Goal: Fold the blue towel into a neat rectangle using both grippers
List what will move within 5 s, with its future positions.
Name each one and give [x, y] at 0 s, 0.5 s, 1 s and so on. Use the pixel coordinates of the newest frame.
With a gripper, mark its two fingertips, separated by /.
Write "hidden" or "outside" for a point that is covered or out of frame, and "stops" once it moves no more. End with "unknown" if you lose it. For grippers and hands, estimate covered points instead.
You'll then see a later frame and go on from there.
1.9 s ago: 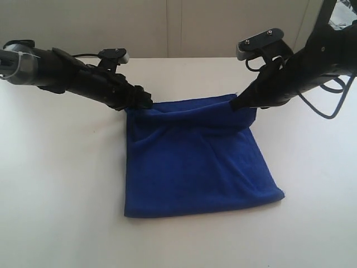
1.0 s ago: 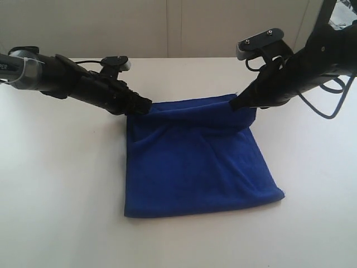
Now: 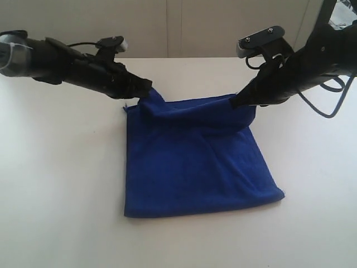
blue towel: [194, 157] [196, 155] [208, 157] [227, 174] [225, 180] [216, 183] [208, 185] [204, 179] [200, 170] [196, 163] [193, 156]
robot's left gripper: [146, 97]/[148, 97] [144, 88]/[145, 88] [155, 131]/[157, 132] [141, 140]/[143, 142] [144, 153]/[146, 155] [128, 162]/[131, 163] [128, 137]/[130, 138] [118, 127]/[121, 127] [125, 106]/[128, 106] [122, 94]/[125, 94] [119, 85]/[121, 85]
robot's right gripper: [249, 98]/[249, 97] [266, 86]/[267, 86] [322, 97]/[323, 96] [346, 99]/[347, 98] [345, 97]/[346, 96] [310, 115]/[311, 115] [291, 102]/[292, 102] [279, 98]/[279, 98] [272, 89]/[272, 89] [259, 82]/[260, 82] [250, 76]/[251, 75]

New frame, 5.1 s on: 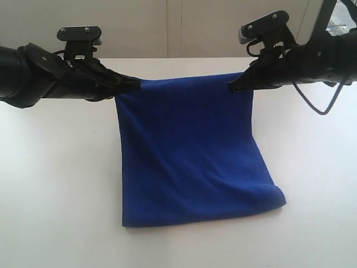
blue towel: [192, 154] [192, 149] [188, 148] [188, 148] [190, 146] [191, 150] [190, 152] stops
robot's left gripper: [118, 85]/[120, 85] [125, 75]/[127, 75] [119, 86]/[121, 86] [125, 86]/[127, 86] [126, 88]/[128, 88] [120, 93]/[133, 93] [118, 89]/[137, 89] [126, 106]/[128, 106] [131, 149]/[132, 149] [139, 184]/[141, 185] [130, 192]/[132, 193]
robot's right gripper: [249, 74]/[249, 74] [241, 68]/[242, 68] [234, 78]/[235, 77] [234, 77]/[234, 76] [241, 73]/[242, 73] [238, 77]/[244, 74] [231, 81]/[249, 74] [246, 92]/[246, 92] [264, 127]/[264, 127] [270, 143]/[270, 143] [270, 141]/[270, 141]

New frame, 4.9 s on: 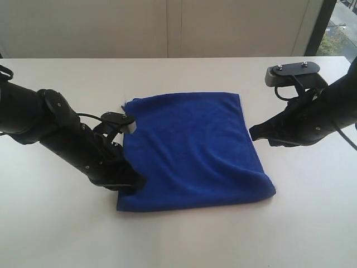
robot's left gripper: [132, 192]/[134, 193] [125, 184]/[127, 185] [125, 185]/[126, 186] [121, 158]/[123, 158] [51, 148]/[53, 148] stops
robot's right gripper: [270, 141]/[271, 141] [270, 141]/[270, 141] [269, 142]/[269, 142] [260, 149]/[260, 149] [249, 155]/[251, 155] [244, 162]/[255, 162] [237, 164]/[248, 165] [242, 163]/[243, 163] [243, 154]/[244, 154] [247, 156]/[247, 156] [249, 154]/[249, 154]

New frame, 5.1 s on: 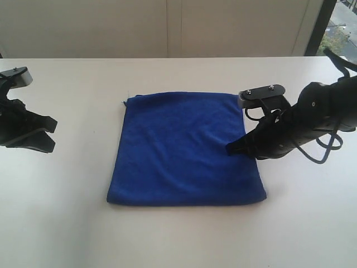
robot's left gripper: [49, 148]/[51, 148] [49, 148]/[51, 148] [49, 148]/[51, 148] [49, 148]/[51, 148] [48, 146]/[50, 146] [81, 157]/[82, 157] [119, 180]/[120, 181] [115, 205]/[117, 206] [112, 208]/[114, 209] [114, 189]/[116, 190] [115, 203]/[117, 204]
robot's right gripper: [247, 153]/[250, 153] [244, 144]/[257, 141] [248, 190]/[248, 190] [247, 173]/[247, 173] [251, 183]/[251, 183] [251, 182]/[251, 182] [251, 181]/[251, 181] [251, 181]/[251, 181] [250, 172]/[250, 172] [239, 127]/[240, 127] [232, 135]/[233, 135]

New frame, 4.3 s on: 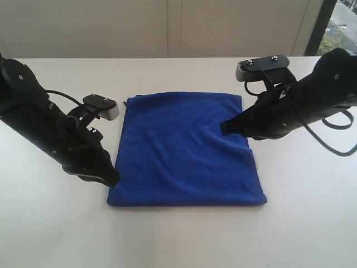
robot's left gripper: [114, 183]/[115, 184] [115, 202]/[116, 203] [115, 203]/[117, 204] [114, 205]/[116, 206] [119, 172]/[120, 173] [89, 85]/[91, 86] [113, 98]/[114, 98] [119, 103]/[121, 103] [126, 102]/[127, 102] [143, 89]/[145, 89] [137, 89]/[139, 89]
robot's right gripper: [243, 134]/[243, 134] [234, 135]/[234, 135] [232, 133]/[232, 133] [232, 130]/[232, 130] [234, 114]/[234, 114] [231, 134]/[231, 134] [231, 143]/[231, 142] stops

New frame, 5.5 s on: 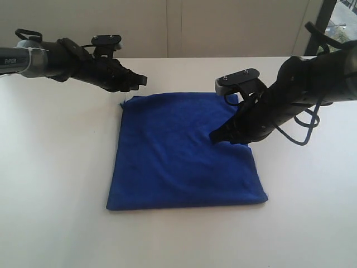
robot's left gripper: [131, 85]/[141, 86] [130, 87]/[141, 88] [130, 95]/[141, 95] [135, 95]/[136, 95] [134, 82]/[136, 82] [132, 81]/[133, 82] [130, 80]/[131, 80] [137, 88]/[138, 88] [133, 94]/[134, 94] [131, 92]/[132, 92] [132, 69]/[134, 69]
robot's right gripper: [230, 140]/[230, 140] [230, 140]/[230, 140] [230, 140]/[230, 140] [230, 140]/[230, 140] [230, 140]/[230, 140] [230, 140]/[230, 140] [230, 140]/[230, 140] [230, 140]/[230, 140] [230, 148]/[230, 148] stops

